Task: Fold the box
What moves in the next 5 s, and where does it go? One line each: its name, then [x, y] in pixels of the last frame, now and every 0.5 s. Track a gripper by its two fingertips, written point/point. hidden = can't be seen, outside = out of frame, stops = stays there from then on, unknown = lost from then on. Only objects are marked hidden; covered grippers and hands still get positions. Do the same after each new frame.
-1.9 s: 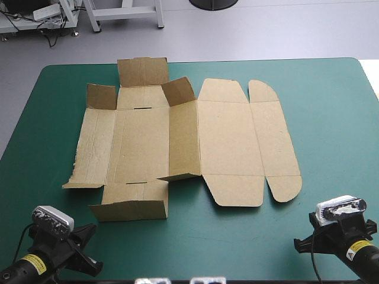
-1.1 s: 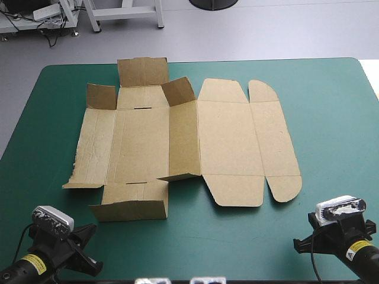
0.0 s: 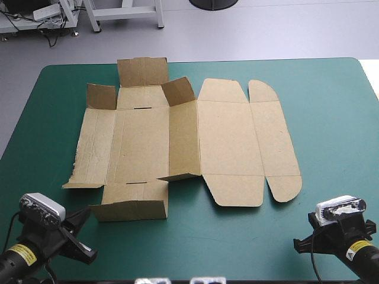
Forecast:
brown cardboard box: [182, 142] [182, 142] [182, 142] [182, 142] [182, 142] [182, 142] [183, 142] [183, 142] [184, 142] [188, 142] [208, 148]
left gripper: [88, 208]/[91, 210] [81, 141]/[84, 143] [73, 145]/[75, 147] [65, 150]/[66, 153] [63, 154]/[63, 157] [72, 156]/[72, 161] [81, 159]/[81, 163] [90, 159]/[88, 164] [98, 159]/[96, 164] [107, 154]/[105, 157] [121, 126]/[118, 127]

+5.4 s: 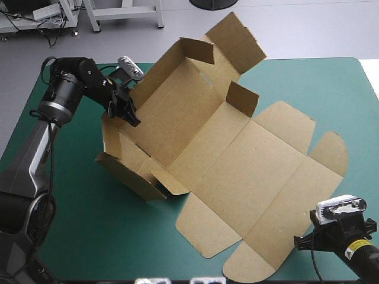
brown cardboard box: [222, 151] [215, 170] [210, 186] [212, 189] [213, 189] [213, 189] [213, 189] [213, 189] [211, 190] [209, 191] [208, 193]
left gripper: [131, 105]/[129, 104] [150, 106]/[149, 103] [168, 107]/[168, 104] [176, 112]/[176, 109] [176, 117]/[176, 114] [176, 121]/[176, 118] stops
right gripper: [310, 212]/[314, 210] [310, 212]/[314, 210] [313, 208]/[317, 206] [326, 185]/[330, 183] [329, 145]/[333, 142] [312, 88]/[314, 85] [299, 80]/[301, 77] [294, 99]/[295, 96] [290, 117]/[292, 113] [287, 133]/[288, 130] [279, 148]/[279, 144]

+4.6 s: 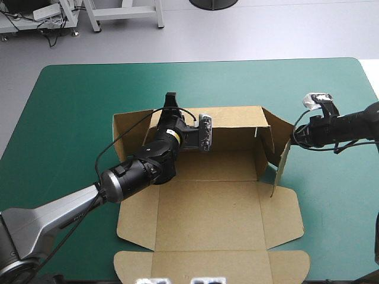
brown cardboard box: [208, 192] [207, 193] [207, 193] [207, 193] [211, 191] [213, 190] [216, 190] [220, 191] [220, 191] [223, 192] [214, 185]
left gripper: [176, 124]/[176, 120] [176, 124]/[176, 120] [176, 124]/[176, 120] [176, 124]/[176, 120] [176, 124]/[176, 120] [177, 128]/[177, 117] [185, 139]/[188, 118] [198, 151]/[206, 121] [181, 133]/[181, 101] [82, 91]/[97, 96] [76, 101]/[84, 109]
right gripper: [286, 138]/[287, 135] [276, 151]/[277, 148] [271, 160]/[278, 152] [257, 156]/[268, 147] [255, 143]/[268, 136] [257, 133]/[267, 130] [258, 131]/[266, 130] [260, 130]/[267, 129] [262, 129]/[268, 129] [270, 134]/[276, 133] [259, 122]/[265, 121]

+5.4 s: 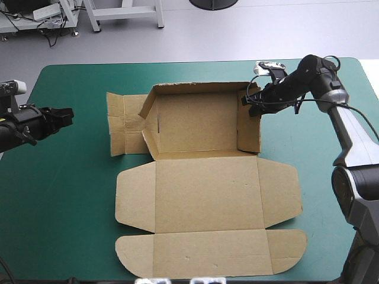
brown cardboard box: [205, 179] [207, 177] [208, 175] [210, 173] [214, 171] [217, 134] [216, 113] [211, 129] [206, 143] stops
left gripper: [71, 110]/[72, 121] [73, 112]/[73, 123] [74, 113]/[74, 124] [76, 114]/[75, 126] [76, 114]/[75, 126] [68, 103]/[70, 116] [67, 95]/[70, 109] [75, 96]/[78, 108] [85, 98]/[87, 109] [111, 105]/[113, 115] [120, 106]/[126, 115]
right gripper: [249, 111]/[255, 111] [247, 104]/[255, 104] [245, 96]/[256, 98] [243, 100]/[255, 100] [242, 114]/[250, 112] [256, 74]/[263, 73] [268, 57]/[276, 56] [270, 80]/[278, 79] [271, 100]/[280, 99] [265, 96]/[273, 95] [260, 93]/[268, 92]

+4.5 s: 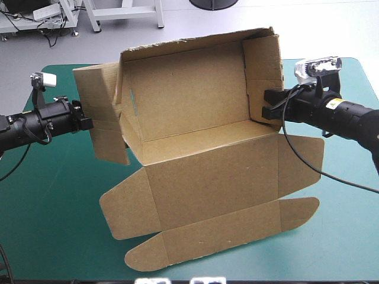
brown cardboard box: [205, 140] [206, 140] [207, 141] [210, 143] [210, 140] [209, 130] [210, 130] [202, 132] [191, 133] [182, 139] [184, 168]
left gripper: [113, 105]/[115, 116] [120, 106]/[127, 115] [127, 107]/[138, 114] [134, 106]/[146, 114] [135, 103]/[147, 111] [126, 92]/[141, 97] [133, 95]/[144, 100] [132, 93]/[143, 98] [127, 91]/[138, 94] [119, 94]/[128, 95] [124, 113]/[131, 114]
right gripper: [264, 95]/[272, 95] [260, 93]/[268, 92] [256, 91]/[264, 90] [256, 91]/[264, 90] [257, 89]/[265, 88] [260, 83]/[267, 83] [259, 84]/[266, 83] [250, 85]/[257, 85] [240, 86]/[247, 85] [232, 93]/[239, 92] [232, 118]/[237, 118]

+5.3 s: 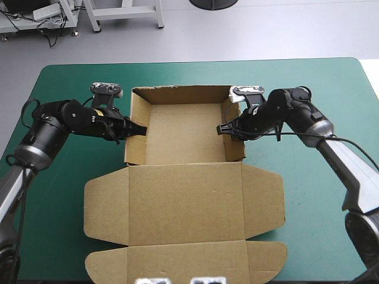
brown cardboard box: [185, 189] [189, 189] [192, 189] [193, 186] [195, 184] [195, 184] [195, 184] [196, 184] [208, 181] [276, 159] [320, 157]
left gripper: [130, 127]/[135, 128] [135, 132]/[140, 133] [140, 135]/[144, 136] [142, 132]/[151, 132] [139, 130]/[157, 129] [131, 120]/[146, 121] [108, 139]/[120, 142] [86, 160]/[94, 165] [71, 229]/[76, 235] [71, 234]/[77, 239] [67, 233]/[73, 237]
right gripper: [232, 136]/[237, 135] [231, 137]/[236, 136] [229, 138]/[235, 137] [227, 138]/[236, 136] [226, 127]/[239, 124] [228, 123]/[239, 120] [228, 121]/[239, 119] [228, 119]/[239, 117] [241, 116]/[246, 115] [316, 106]/[321, 105] outside

